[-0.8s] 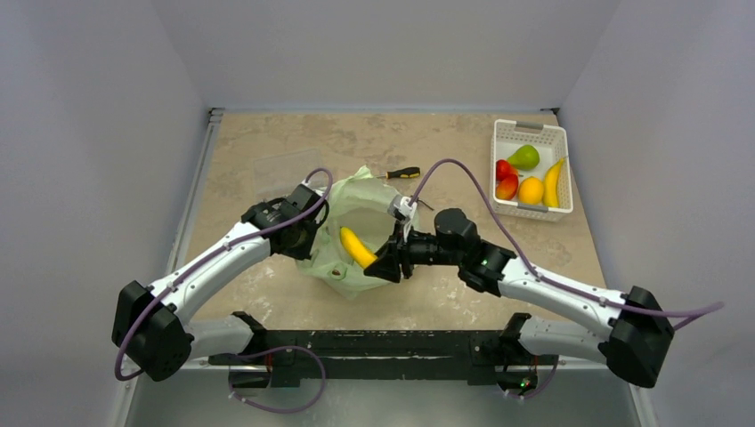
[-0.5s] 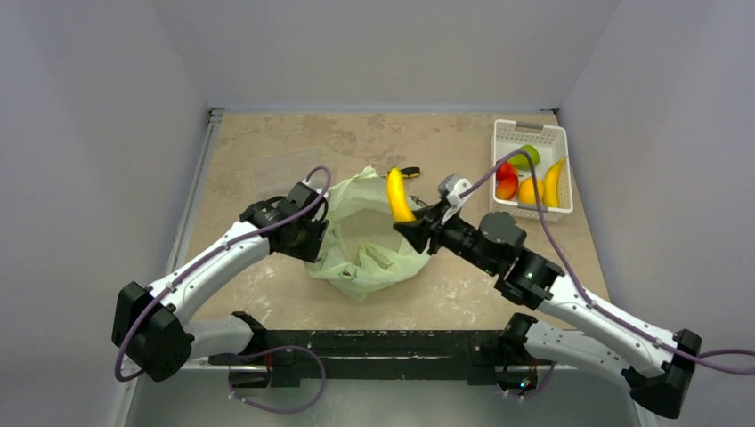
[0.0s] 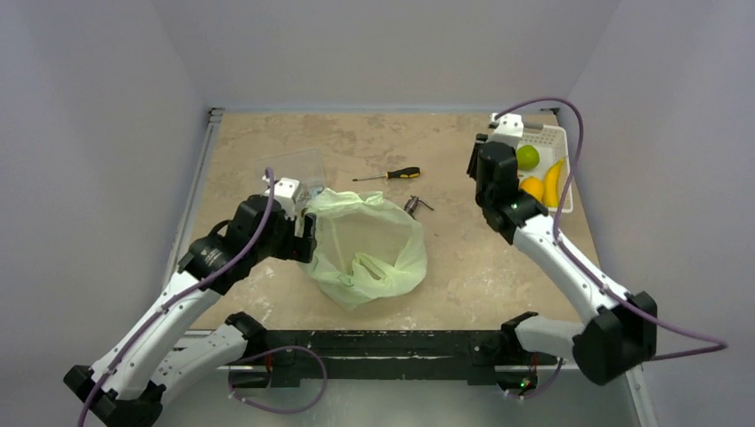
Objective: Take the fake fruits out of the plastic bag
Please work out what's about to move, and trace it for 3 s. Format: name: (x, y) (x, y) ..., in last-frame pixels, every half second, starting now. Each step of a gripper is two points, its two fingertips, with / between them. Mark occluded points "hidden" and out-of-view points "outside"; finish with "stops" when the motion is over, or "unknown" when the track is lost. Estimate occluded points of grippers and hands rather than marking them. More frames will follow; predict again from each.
light green plastic bag: (365, 248) (332, 268) (351, 269) stops
robot's left gripper: (281, 234)/(315, 242) (281, 231)/(317, 240) (315, 226)/(349, 238) (306, 222)/(342, 232) (264, 205)/(304, 214) (203, 208)/(247, 213) (188, 210)/(231, 210)
robot's right gripper: (481, 153)/(494, 155) (502, 151)/(513, 153) (496, 141)/(507, 143) (497, 145)/(515, 149) (495, 147)/(528, 154) (478, 150)/(517, 151) (543, 161)/(587, 171)

